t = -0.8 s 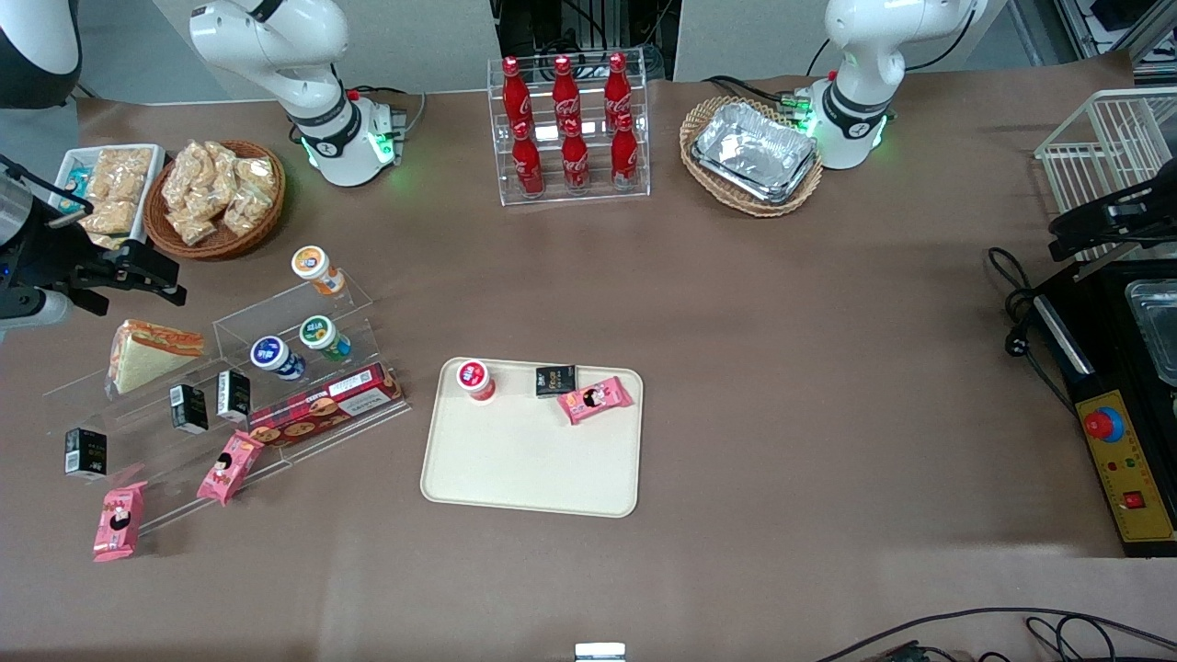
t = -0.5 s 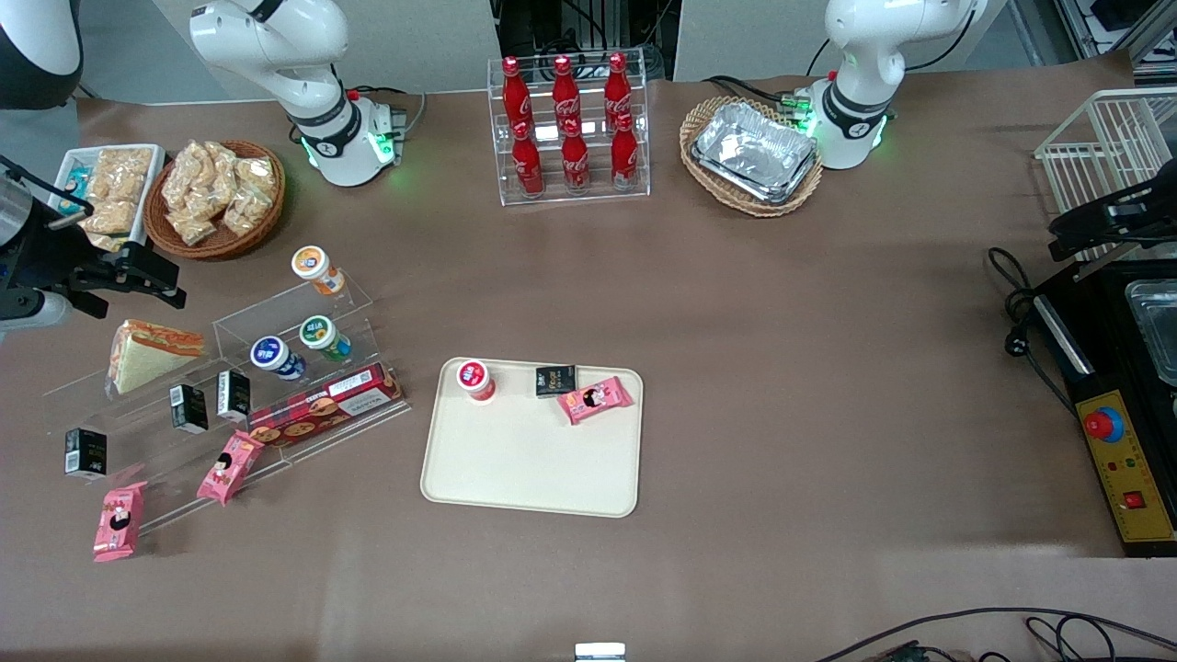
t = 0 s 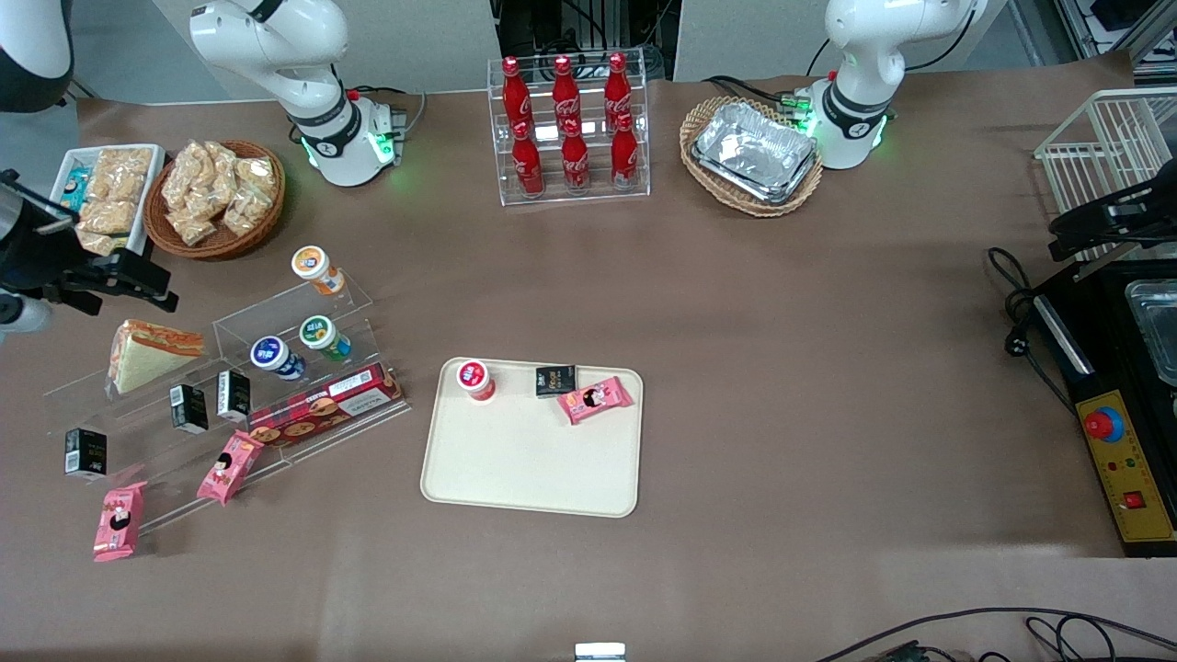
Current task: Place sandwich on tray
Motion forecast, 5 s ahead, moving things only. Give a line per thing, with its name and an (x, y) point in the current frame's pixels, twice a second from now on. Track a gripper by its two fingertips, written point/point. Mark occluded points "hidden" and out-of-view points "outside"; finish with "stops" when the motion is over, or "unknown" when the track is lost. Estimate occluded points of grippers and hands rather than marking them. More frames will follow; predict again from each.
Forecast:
wrapped triangular sandwich: (153, 353) (153, 353) (153, 353) (153, 353) (153, 353) (153, 353) (153, 353) (153, 353) (141, 355) (143, 368) (232, 399)
gripper: (106, 307)/(175, 305) (70, 267)/(120, 298) (37, 244)/(63, 295) (29, 255)/(44, 310) (61, 294)/(72, 346) (98, 307)/(108, 354) (109, 317)/(118, 363) (132, 322)/(141, 365) (139, 340)/(144, 358) (114, 351)/(117, 360) (215, 387)/(217, 397)

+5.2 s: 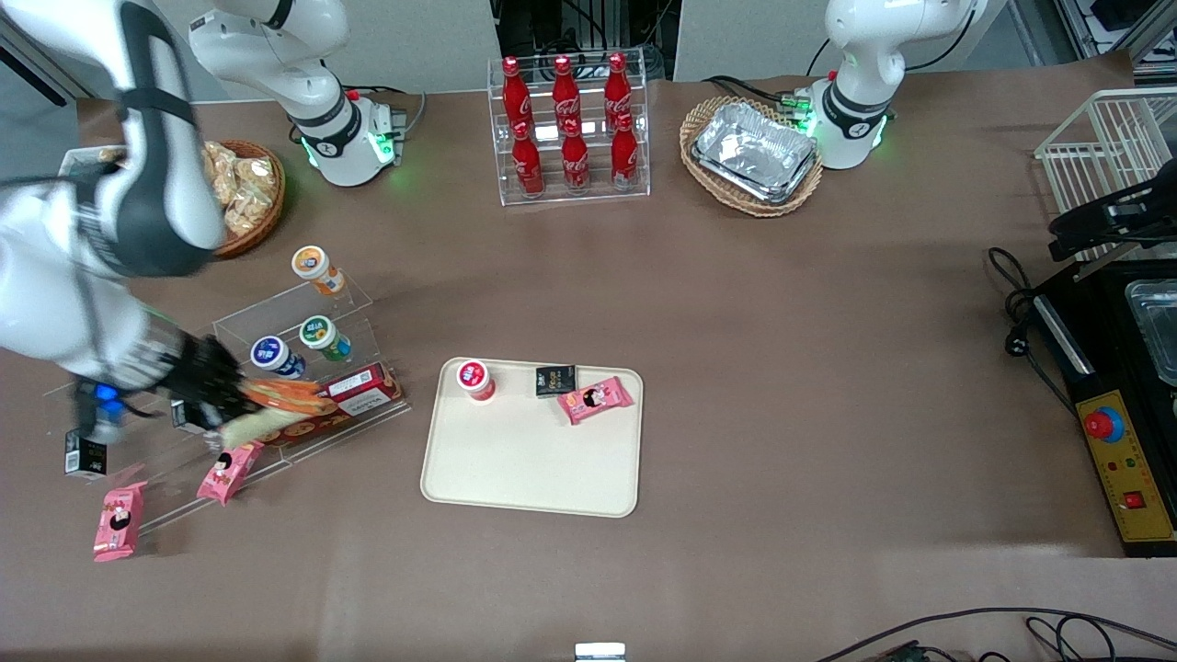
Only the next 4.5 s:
wrapped triangular sandwich: (272, 410) (401, 447) (495, 444) (534, 440) (546, 438) stops
gripper: (261, 400)/(263, 410) (400, 437)/(402, 447) (511, 441)/(511, 450) (551, 427)/(551, 437) (546, 416)/(548, 457) (537, 417)/(544, 464) (485, 403)/(510, 450) (392, 360)/(439, 398) (232, 326)/(294, 342) (112, 305)/(183, 306)

